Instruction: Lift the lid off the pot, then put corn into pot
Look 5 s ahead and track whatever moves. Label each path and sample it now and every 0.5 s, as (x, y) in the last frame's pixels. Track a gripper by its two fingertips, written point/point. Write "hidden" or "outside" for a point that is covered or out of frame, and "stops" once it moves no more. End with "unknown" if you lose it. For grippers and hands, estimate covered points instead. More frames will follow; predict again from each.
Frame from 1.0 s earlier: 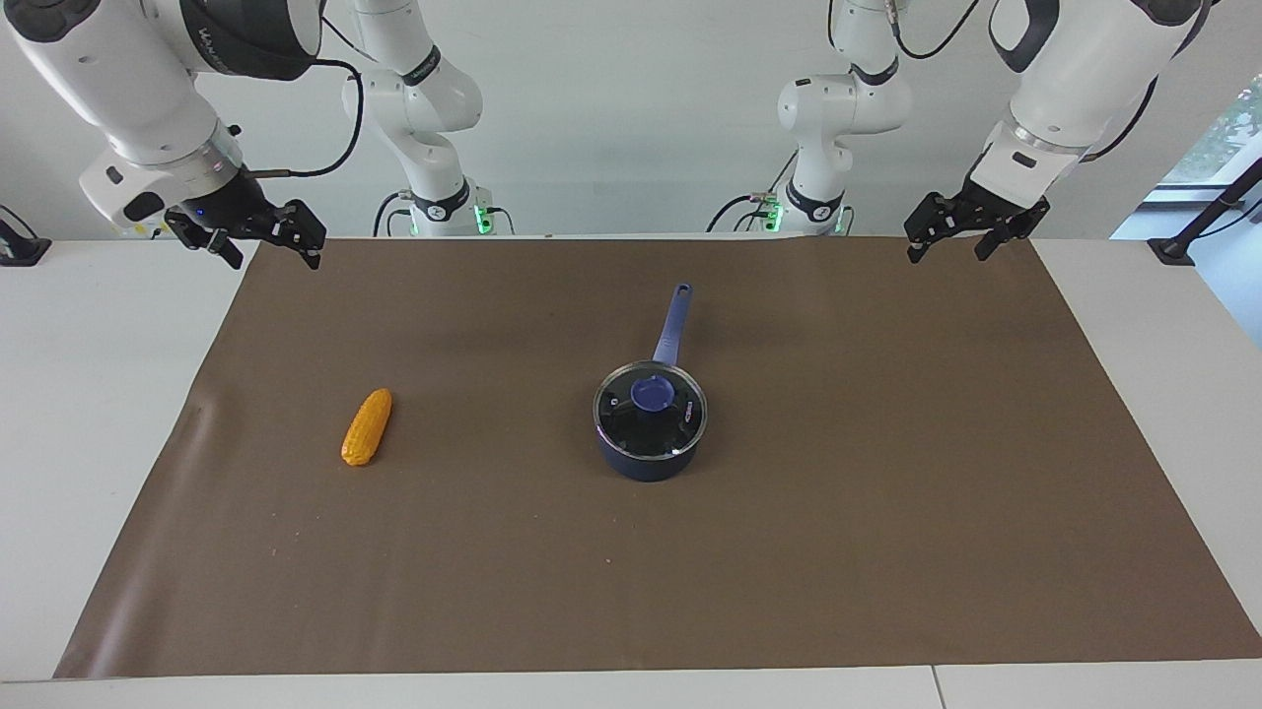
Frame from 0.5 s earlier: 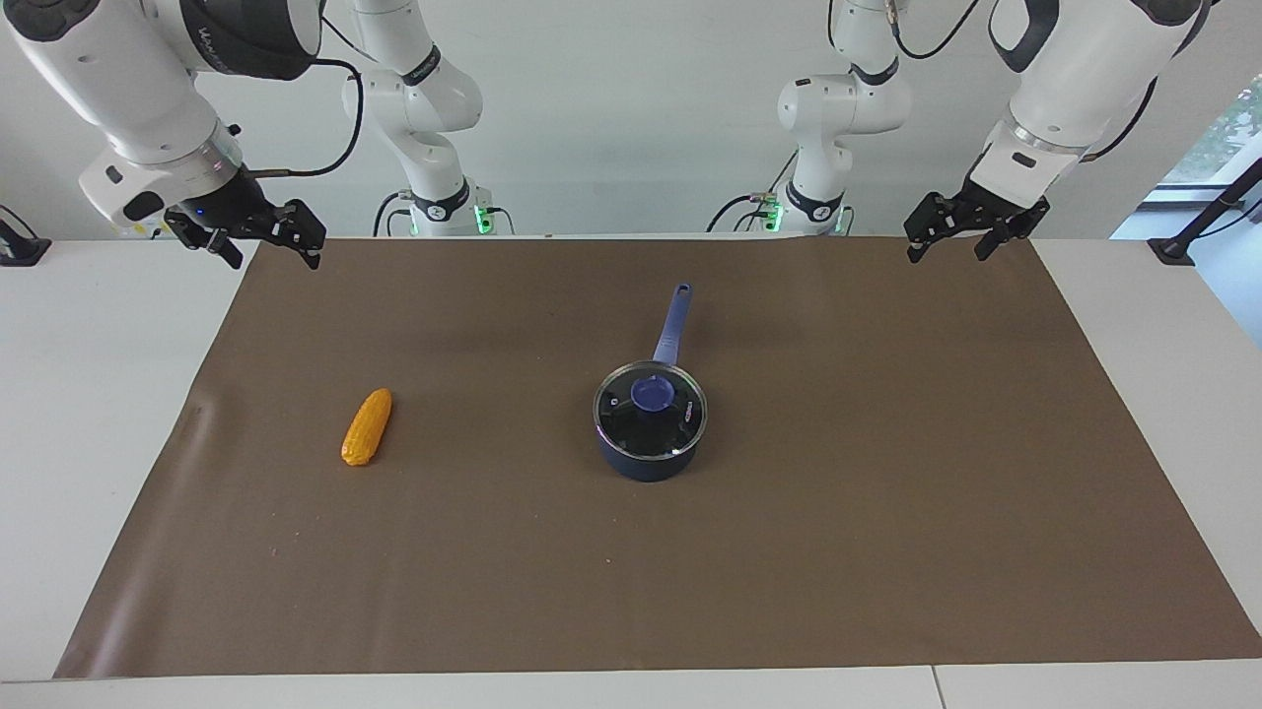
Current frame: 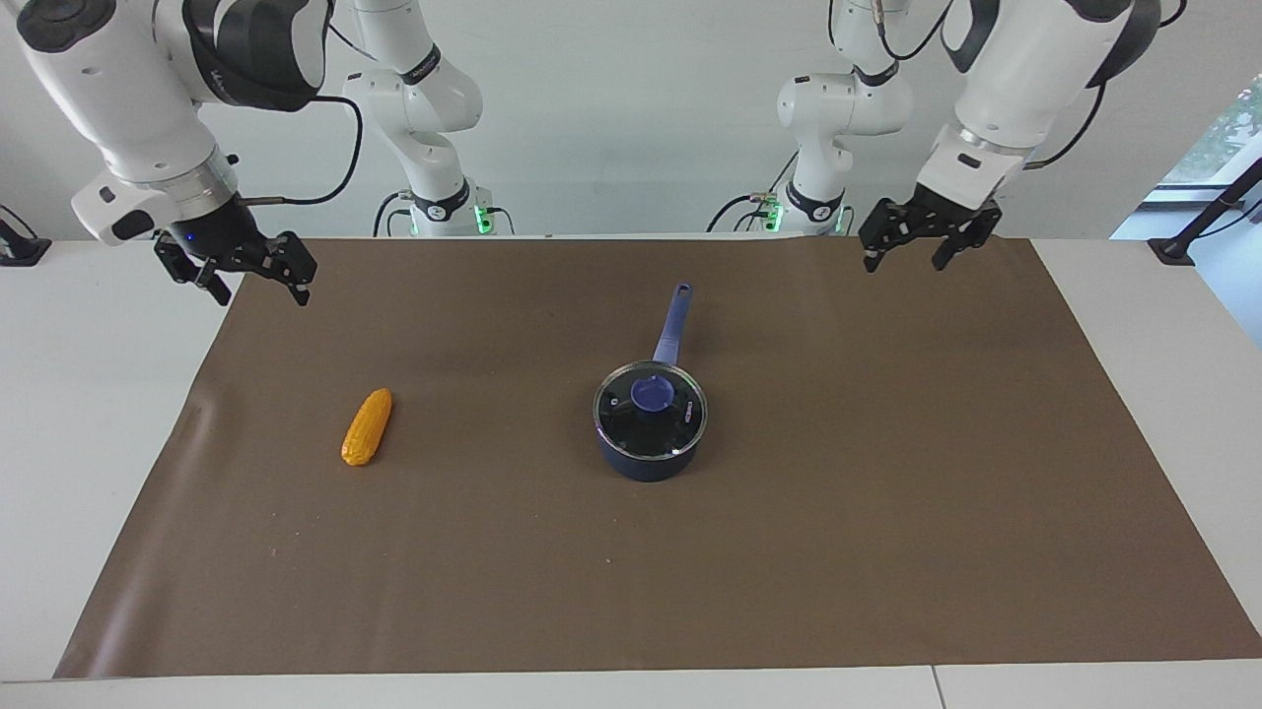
yellow corn cob: (367, 425) (367, 425) (367, 425) (367, 426) (369, 430) (371, 420) (388, 421) (394, 421) (446, 419) (605, 414) (654, 427)
glass lid with blue knob: (651, 408) (651, 408) (651, 408) (651, 408) (651, 408) (650, 408) (649, 408) (653, 402) (697, 378) (862, 388) (942, 404)
robot's left gripper: (876, 267)/(939, 265) (689, 354)/(748, 341) (636, 402)/(690, 383) (625, 400)/(678, 381) (626, 409)/(679, 390) (630, 411)/(674, 396) (632, 412)/(670, 398) (633, 410)/(670, 397) (678, 368)/(718, 354) (851, 377)/(894, 372) (939, 399)/(975, 394)
robot's right gripper: (229, 299)/(301, 299) (285, 369)/(348, 370) (344, 427)/(400, 427) (345, 427)/(397, 429) (363, 427)/(385, 428) (366, 412)/(390, 412) (381, 413)/(405, 413) (384, 414)/(408, 413) (436, 408)/(461, 407) (600, 398)/(625, 400) (645, 422)/(669, 424)

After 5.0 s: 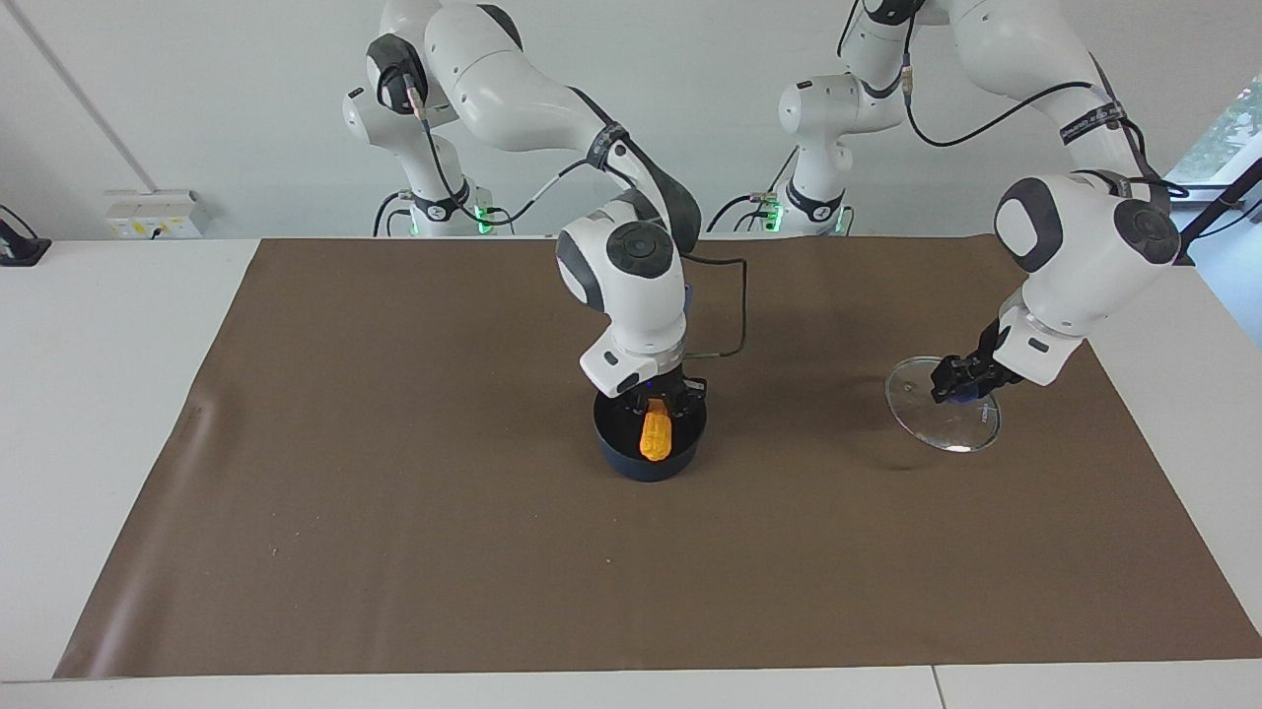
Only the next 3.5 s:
robot's left gripper: (939, 399)/(976, 395) (936, 398)/(971, 394) (924, 400)/(958, 396) (920, 400)/(965, 394) (938, 361)/(995, 358) (943, 277)/(1004, 275) (922, 271)/(986, 271) (921, 273)/(985, 271)
robot's right gripper: (646, 422)/(670, 424) (637, 413)/(660, 416) (626, 410)/(664, 413) (507, 386)/(574, 393) (277, 268)/(356, 272) (257, 268)/(330, 270) (248, 270)/(321, 272) (238, 269)/(311, 272)

